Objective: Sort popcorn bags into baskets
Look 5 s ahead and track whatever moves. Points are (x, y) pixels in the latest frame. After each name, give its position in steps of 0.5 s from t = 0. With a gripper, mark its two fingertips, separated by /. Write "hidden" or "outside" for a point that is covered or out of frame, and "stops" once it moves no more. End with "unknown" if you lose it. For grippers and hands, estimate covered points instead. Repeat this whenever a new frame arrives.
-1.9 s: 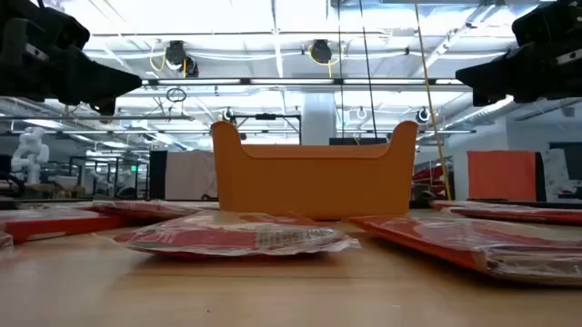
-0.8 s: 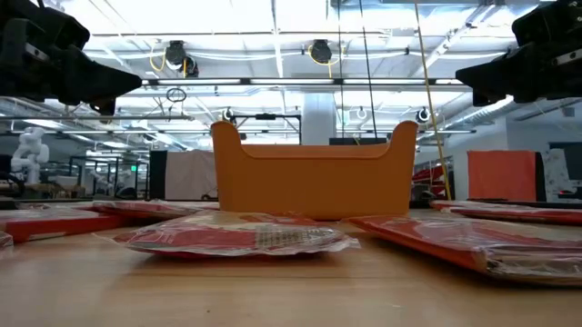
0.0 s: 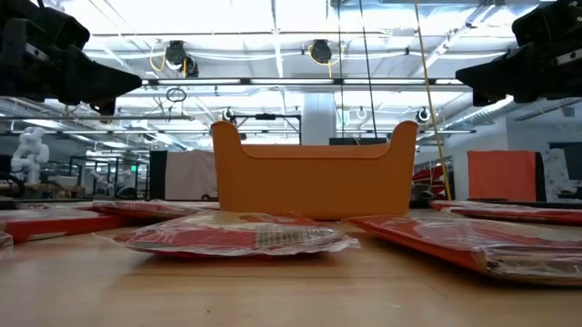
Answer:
robot's left gripper: (141, 85)/(138, 83) (141, 85)/(138, 83) (141, 85)/(138, 83) (141, 80)/(139, 78) (142, 77)/(139, 75) (140, 40)/(137, 37) outside outside outside outside outside
robot's right gripper: (458, 77)/(458, 77) (458, 77)/(458, 77) (458, 77)/(458, 77) (458, 77)/(458, 77) (458, 77)/(458, 77) (458, 54)/(458, 54) (458, 48)/(458, 48) (457, 61)/(457, 61) (447, 57)/(447, 57) outside outside

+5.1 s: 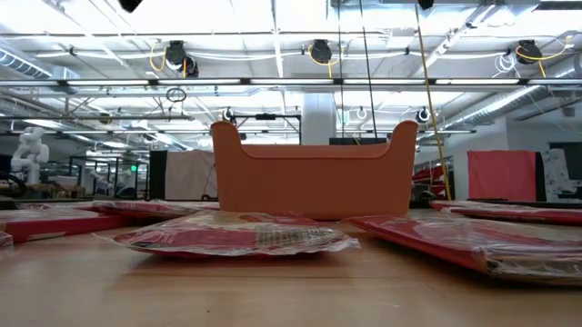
red popcorn bag: (148, 211) (148, 211) (148, 211) (148, 211) (151, 211) (162, 207) (137, 207) (112, 207) (104, 207) (108, 208) (114, 212)
robot's left gripper: (172, 0)/outside (132, 75)/(131, 73) (119, 125)/(102, 131) (115, 176)/(91, 194) (112, 209)/(94, 223) (107, 215)/(107, 215) (125, 169)/(125, 169) (130, 92)/(130, 92) (133, 122)/(109, 126) (146, 184)/(106, 220) (156, 209)/(145, 222)
robot's right gripper: outside (381, 3)/(381, 3) outside outside outside outside (377, 6)/(377, 6) (363, 22)/(363, 22) (358, 27)/(358, 27) stops

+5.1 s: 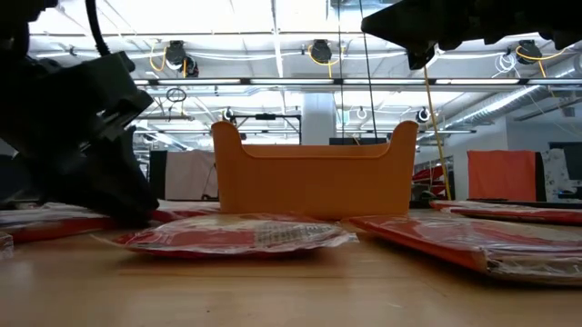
red popcorn bag: (115, 213) (136, 179) (152, 91) (189, 17) (213, 8) (223, 3) (246, 7) (285, 16) (300, 6) (311, 31) (325, 51)
robot's left gripper: (156, 212)/(150, 219) (156, 154)/(156, 155) (164, 27)/(164, 27) outside outside outside outside outside (221, 45)/(225, 38) (225, 77)/(232, 70) (233, 72)/(238, 63)
robot's right gripper: (357, 30)/(357, 30) (357, 34)/(357, 34) (298, 56)/(298, 63) (258, 30)/(264, 43) outside/(261, 13) outside outside (300, 6)/(300, 6) outside (326, 36)/(325, 33) (337, 64)/(335, 60)

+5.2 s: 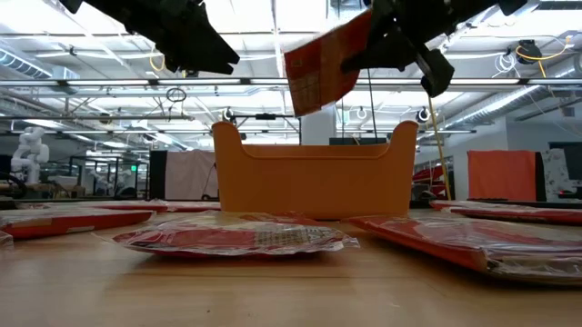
red popcorn bag: (331, 61) (336, 67) (356, 104) (363, 124) (366, 145) (366, 162) (344, 171) hidden hidden hidden hidden
robot's left gripper: (233, 72)/(238, 61) (238, 63)/(242, 51) (240, 61)/(244, 49) (240, 62)/(244, 50) (240, 62)/(244, 50) (237, 68)/(241, 57) (236, 70)/(239, 59) (236, 70)/(239, 59) (237, 77)/(242, 69) (232, 123)/(239, 122) (222, 131)/(227, 130)
robot's right gripper: (337, 70)/(335, 66) (339, 62)/(336, 59) (358, 107)/(355, 104) (367, 132)/(364, 129) (365, 148)/(362, 145) (365, 162)/(358, 157) (364, 152)/(352, 140) (365, 126)/(355, 114) (335, 72)/(335, 73) (295, 127)/(295, 127) (318, 182)/(318, 182)

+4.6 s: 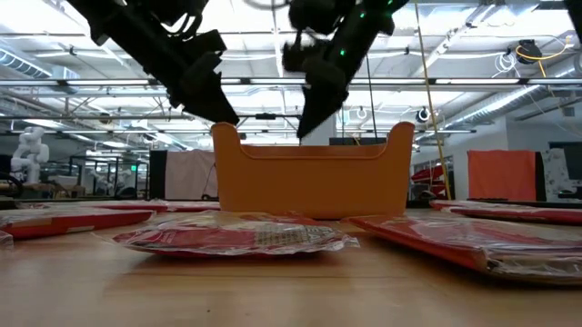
orange plastic basket: (312, 177) (312, 177) (312, 177) (312, 177) (314, 177) (316, 178) (316, 178) (324, 178) stops
robot's right gripper: (298, 144)/(298, 144) (327, 188)/(327, 188) (329, 207)/(329, 207) (299, 198)/(299, 198) (317, 193)/(318, 192) (348, 186)/(350, 184) (348, 192)/(354, 190) (349, 209)/(354, 206) (333, 203)/(333, 203) (352, 199)/(355, 198) (346, 215)/(350, 213)

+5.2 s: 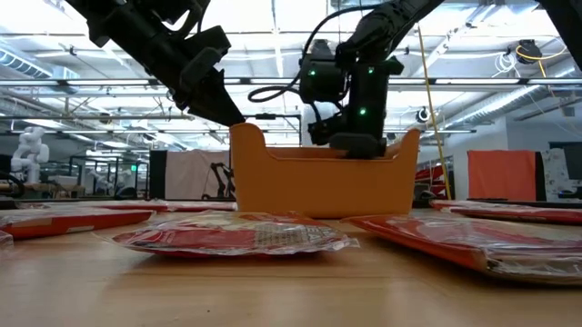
robot's left gripper: (237, 127)/(243, 124) (237, 127)/(243, 124) (237, 127)/(243, 124) (238, 124)/(243, 121) (239, 122)/(246, 118) (242, 120)/(248, 115) (243, 118)/(250, 113) (245, 116)/(251, 110) stops
robot's right gripper: (356, 207)/(359, 206) (348, 155)/(351, 157) (424, 88)/(426, 91) (508, 179)/(509, 176) (503, 215)/(505, 206) (507, 216)/(507, 215) (484, 200)/(484, 200) (560, 211)/(560, 211) (514, 196)/(514, 197) outside outside

